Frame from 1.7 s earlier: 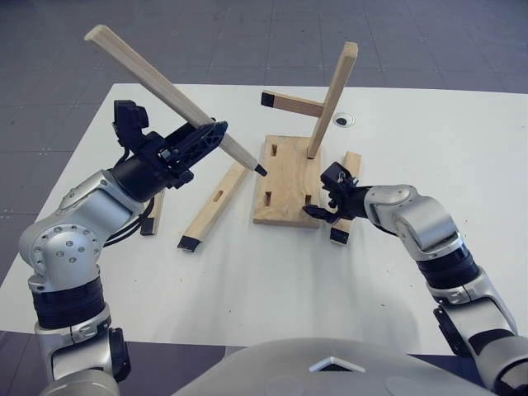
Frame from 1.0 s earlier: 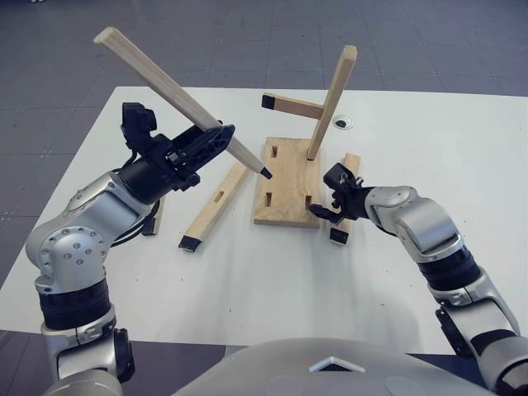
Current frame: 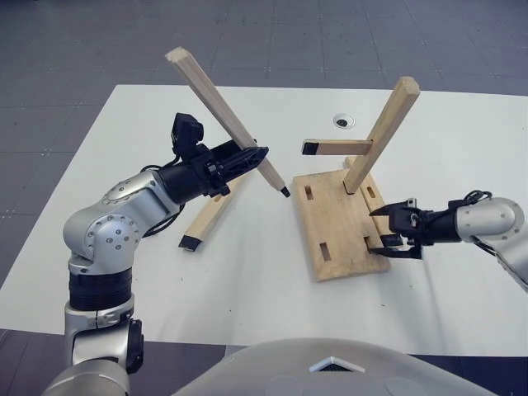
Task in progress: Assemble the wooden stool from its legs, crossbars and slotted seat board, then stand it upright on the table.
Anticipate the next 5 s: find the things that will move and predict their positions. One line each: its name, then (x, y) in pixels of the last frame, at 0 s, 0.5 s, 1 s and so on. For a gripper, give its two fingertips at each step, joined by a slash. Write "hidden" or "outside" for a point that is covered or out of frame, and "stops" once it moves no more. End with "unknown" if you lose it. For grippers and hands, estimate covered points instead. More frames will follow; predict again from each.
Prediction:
slotted wooden seat board: (340, 223) (335, 222) (330, 221) (326, 222) (323, 223) (323, 223) (323, 224) (323, 224) (324, 221) (324, 217) (325, 216)
wooden stool leg: (230, 125) (233, 134) (235, 144) (240, 156) (248, 161) (253, 160) (257, 160) (260, 160) (261, 158) (261, 156) (258, 152)
wooden stool leg: (380, 136) (365, 132) (351, 129) (339, 129) (334, 130) (334, 130) (335, 130) (335, 130) (335, 128) (334, 125) (336, 120)
short wooden crossbar: (337, 148) (324, 147) (312, 147) (301, 150) (296, 152) (296, 152) (297, 152) (298, 152) (298, 152) (297, 151) (298, 147)
left gripper: (256, 139)/(269, 148) (256, 146)/(269, 157) (256, 152)/(269, 166) (261, 163)/(273, 177) (265, 168)/(278, 181) (267, 167)/(280, 181) (270, 167)/(283, 182) (272, 167)/(285, 182) (273, 165)/(286, 180) (272, 163)/(286, 178) (271, 161)/(285, 175)
right gripper: (368, 250)/(369, 215) (354, 220)/(359, 190) (340, 190)/(350, 165) (330, 180)/(341, 156) (327, 182)/(337, 156) (338, 149)/(356, 122) (325, 64)/(351, 43) (282, 97)/(298, 89) outside (424, 41)/(438, 36) (350, 77)/(361, 73)

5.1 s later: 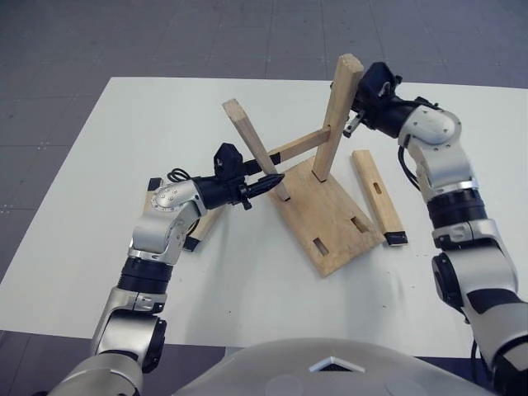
slotted wooden seat board: (325, 215) (324, 213) (319, 211) (310, 210) (302, 210) (300, 210) (299, 210) (302, 210) (309, 213) (306, 212) (293, 203)
wooden stool leg: (257, 152) (265, 151) (260, 144) (268, 130) (270, 123) (268, 122) (268, 122) (270, 123) (273, 129) (270, 129) (252, 122)
wooden stool leg: (337, 119) (336, 121) (333, 119) (346, 127) (350, 129) (349, 129) (349, 129) (352, 128) (354, 130) (350, 129) (329, 120)
short wooden crossbar: (298, 146) (299, 146) (298, 141) (307, 139) (309, 137) (307, 136) (307, 136) (309, 137) (312, 141) (309, 140) (290, 131)
left gripper: (271, 160)/(285, 175) (276, 160)/(290, 175) (260, 162)/(277, 180) (256, 180)/(273, 198) outside (276, 0)/(299, 0) outside (271, 7)/(300, 6) outside (243, 193)/(261, 204) (260, 181)/(277, 191)
right gripper: (332, 86)/(342, 82) (327, 164)/(335, 160) (347, 192)/(354, 188) (342, 213)/(348, 208) (350, 193)/(356, 189) (343, 183)/(349, 180) (339, 182)/(345, 179) (339, 185)/(346, 181) (347, 192)/(353, 189) (345, 208)/(352, 204) (322, 191)/(328, 187)

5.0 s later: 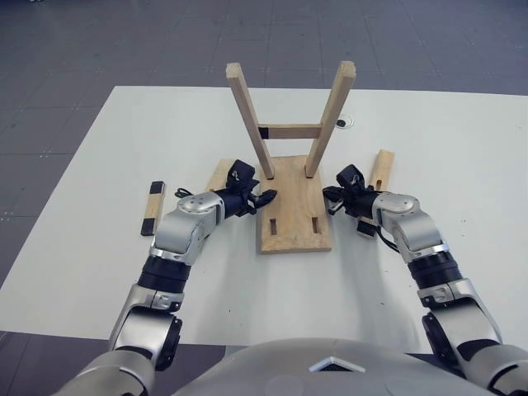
short wooden crossbar: (153, 208) (153, 208) (153, 208) (167, 188) (200, 137) (233, 86) (261, 65) (282, 88) (298, 108) (314, 125) (372, 180)
left gripper: (260, 181)/(277, 191) (211, 198)/(232, 204) (162, 215)/(187, 216) (145, 206)/(172, 206) (176, 158)/(201, 164) (206, 110)/(230, 121) (232, 88)/(254, 103) (251, 107)/(270, 123) (265, 125)/(283, 144) (258, 143)/(279, 170) (243, 173)/(261, 192)
right gripper: (322, 191)/(328, 187) (351, 188)/(362, 185) (380, 186)/(396, 182) (386, 174)/(404, 172) (356, 150)/(374, 149) (326, 127)/(345, 127) (306, 106)/(325, 107) (303, 90)/(319, 88) (300, 79)/(316, 75) (314, 99)/(329, 96) (367, 166)/(378, 162)

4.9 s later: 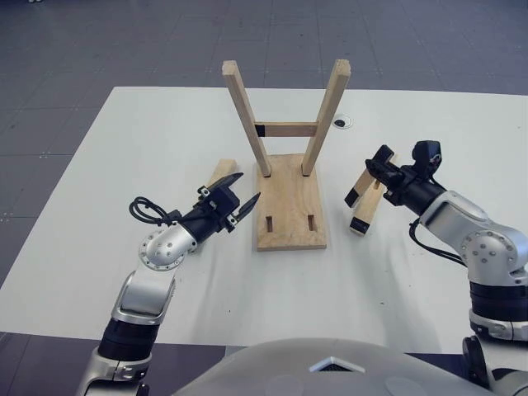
wooden stool leg: (374, 193) (385, 195) (397, 197) (397, 197) (397, 197) (398, 197) (402, 198) (410, 204) (413, 208) (413, 207) (409, 206)
short wooden crossbar: (370, 177) (380, 191) (391, 206) (400, 193) (408, 179) (415, 169) (418, 169) (424, 175) (429, 182) (429, 182) (422, 177)
right gripper: (365, 163)/(376, 159) (373, 179)/(384, 174) (380, 196)/(392, 190) (395, 179)/(407, 174) (409, 163)/(422, 159) (420, 150)/(433, 148) (422, 152)/(435, 149) (424, 158)/(437, 155) (427, 167)/(441, 165) (427, 168)/(442, 166) (422, 149)/(441, 146)

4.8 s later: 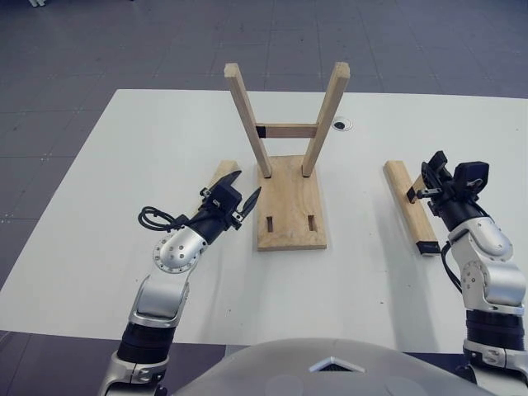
wooden stool leg: (412, 206) (405, 205) (398, 204) (395, 204) (395, 204) (395, 204) (395, 204) (395, 204) (395, 204) (404, 135) (376, 28)
short wooden crossbar: (426, 177) (417, 176) (409, 174) (405, 173) (405, 173) (408, 173) (407, 174) (404, 174) (404, 174) (425, 105) (456, 2)
left gripper: (242, 171)/(262, 186) (241, 173)/(260, 188) (240, 175)/(259, 191) (240, 175)/(259, 191) (241, 175)/(260, 191) (241, 175)/(260, 191) (238, 174)/(257, 189) (233, 171)/(252, 186) (235, 172)/(255, 187) (234, 157)/(257, 170) (242, 102)/(265, 107)
right gripper: (422, 163)/(436, 161) (422, 127)/(448, 125) (422, 90)/(460, 89) (424, 58)/(460, 58) (426, 28)/(452, 32) (410, 68)/(431, 73) (406, 131)/(432, 134) (411, 208)/(446, 209) (390, 227)/(420, 225) (399, 164)/(425, 166) (376, 76)/(404, 78)

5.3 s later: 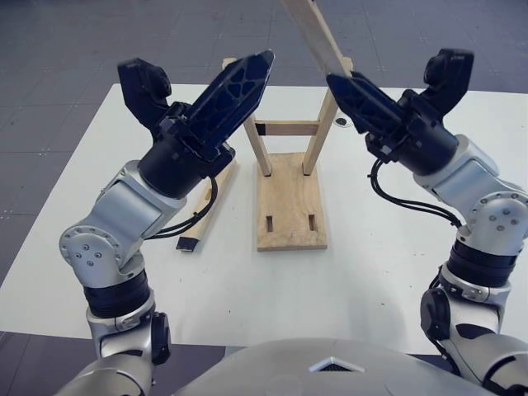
slotted wooden seat board: (290, 201) (290, 201) (290, 201) (290, 201) (290, 201) (290, 201) (295, 204) (301, 207) stops
wooden stool leg: (248, 120) (248, 120) (248, 120) (248, 120) (248, 120) (248, 120) (252, 124) (256, 127) stops
short wooden crossbar: (286, 130) (286, 130) (286, 130) (286, 130) (286, 130) (286, 130) (291, 132) (295, 135) stops
wooden stool leg: (309, 21) (274, 46) (239, 71) (212, 85) (199, 83) (219, 127) (244, 169) (254, 182) (260, 185) stops
short wooden crossbar: hidden hidden hidden (292, 31) (265, 31) (279, 102) (300, 163) (307, 175) (312, 176) stops
left gripper: (254, 55)/(273, 51) (257, 76)/(276, 75) (259, 97)/(279, 99) (251, 105)/(271, 110) (226, 97)/(245, 101) (234, 135)/(255, 150) (253, 173)/(272, 195) (261, 185)/(279, 205) (267, 189)/(285, 207) stops
right gripper: (327, 76)/(351, 71) (316, 113)/(336, 102) (306, 150)/(321, 134) (302, 179)/(315, 160) (307, 199)/(321, 179) (309, 215)/(325, 192) (318, 227)/(325, 197) (328, 232)/(325, 197) (330, 229)/(331, 193) stops

